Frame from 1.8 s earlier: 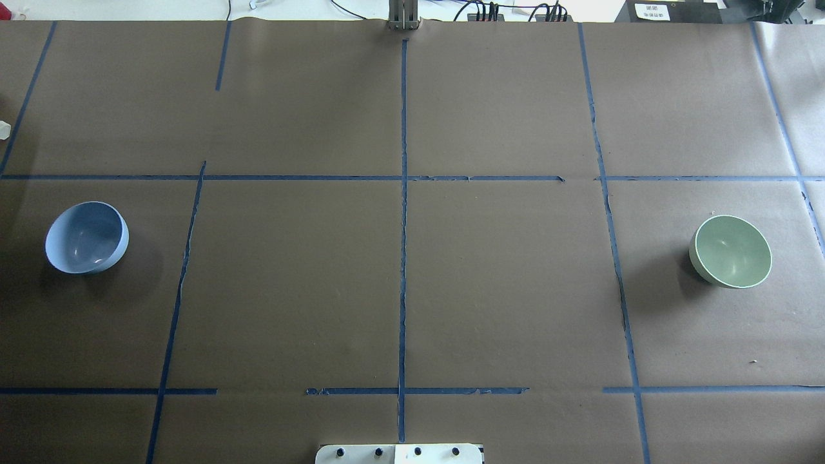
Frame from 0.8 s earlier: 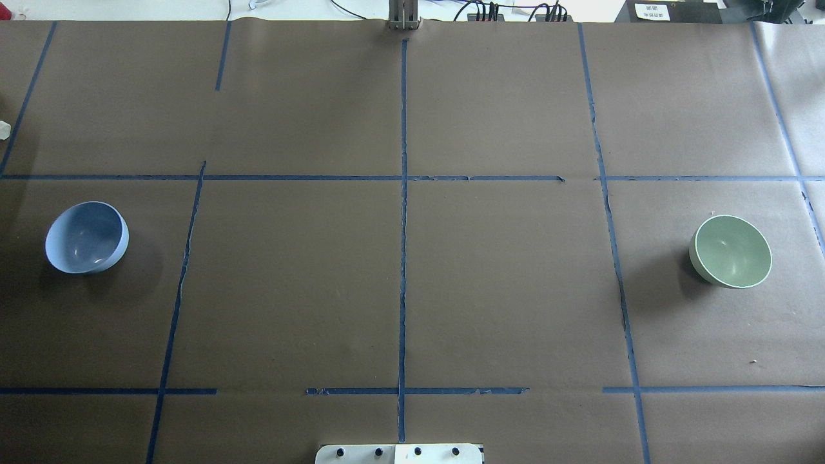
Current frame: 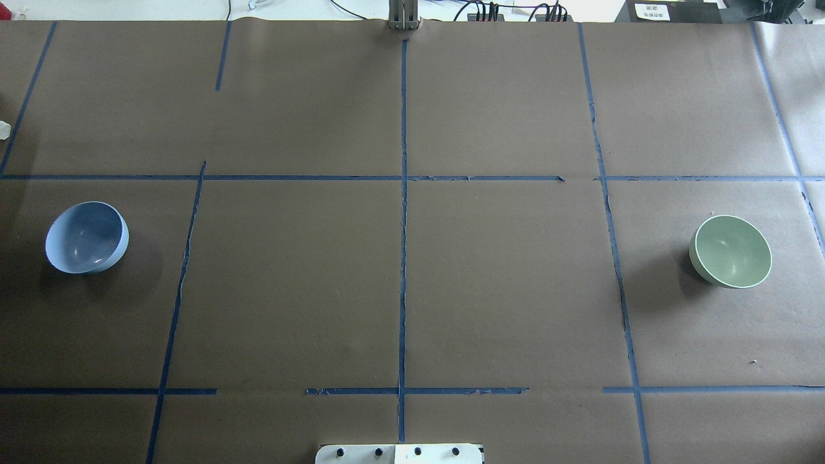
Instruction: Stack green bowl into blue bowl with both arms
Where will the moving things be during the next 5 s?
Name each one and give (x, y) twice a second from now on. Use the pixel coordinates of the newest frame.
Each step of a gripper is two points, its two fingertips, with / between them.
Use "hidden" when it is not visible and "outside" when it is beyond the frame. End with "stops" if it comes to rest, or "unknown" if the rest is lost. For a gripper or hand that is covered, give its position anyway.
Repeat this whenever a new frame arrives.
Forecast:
blue bowl: (86, 237) (86, 237) (86, 237) (88, 237) (96, 234) (104, 232) (144, 205) (292, 202) (396, 228) (410, 245) (408, 250)
robot's left gripper: outside outside outside/(32, 209) (28, 235)/(72, 230) (52, 240)/(75, 237) (72, 240)/(74, 240) (133, 207)/(135, 206) (288, 211)/(290, 210) (378, 252)/(380, 251) (373, 260)/(376, 258) (343, 253)/(376, 241)

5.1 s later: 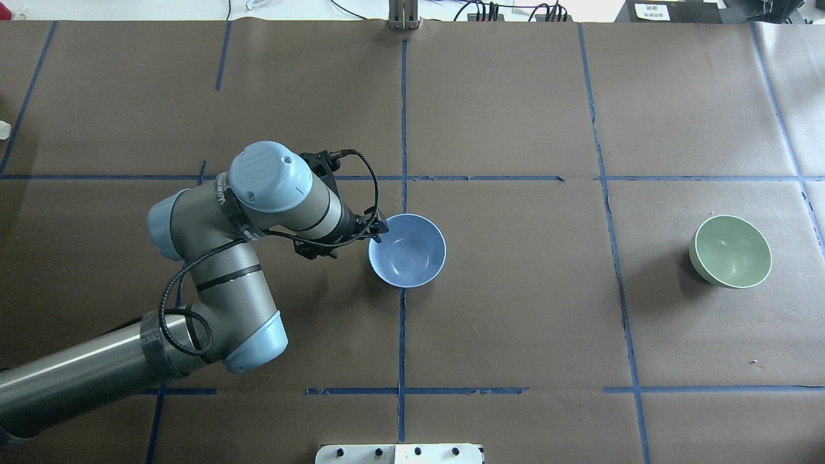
green bowl: (730, 251) (730, 251) (730, 251) (730, 251) (730, 251) (730, 251) (724, 242) (684, 198) (587, 153) (484, 167) (426, 202)
robot's left gripper: (337, 250)/(373, 237) (260, 220)/(310, 204) (190, 220)/(244, 209) (149, 224)/(203, 212) (125, 212)/(180, 200) (116, 210)/(171, 199) (113, 211)/(169, 199) (102, 206)/(158, 195) (27, 186)/(86, 185) outside/(4, 176) outside
robot's right gripper: outside outside outside (786, 209)/outside (750, 229)/(792, 238) (744, 240)/(783, 248) (753, 247)/(757, 248) (720, 212)/(722, 212) (620, 154)/(622, 154) (500, 177)/(502, 178) (434, 231)/(436, 231)

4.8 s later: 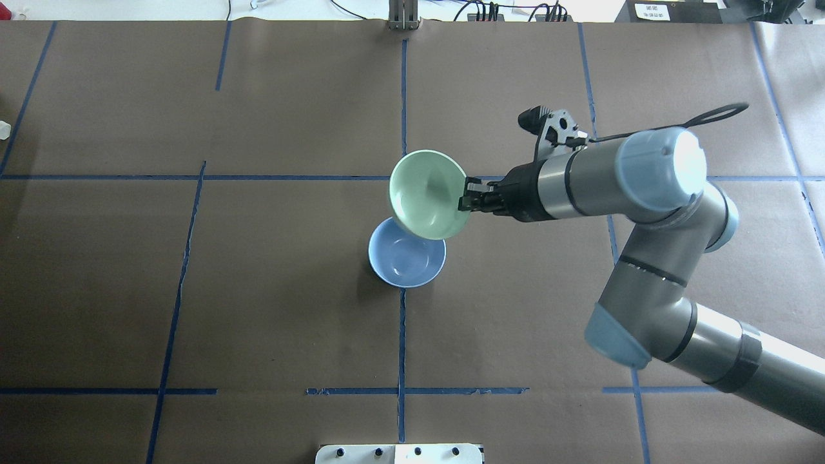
green bowl: (429, 195) (422, 211) (415, 228) (408, 245) stops
robot's right gripper: (452, 213)/(454, 213) (431, 236)/(433, 237) (436, 236)/(443, 237) (429, 223)/(464, 231) (465, 180)/(511, 193) (620, 152)/(667, 151) (773, 157)/(821, 141) (821, 177)/outside outside outside outside

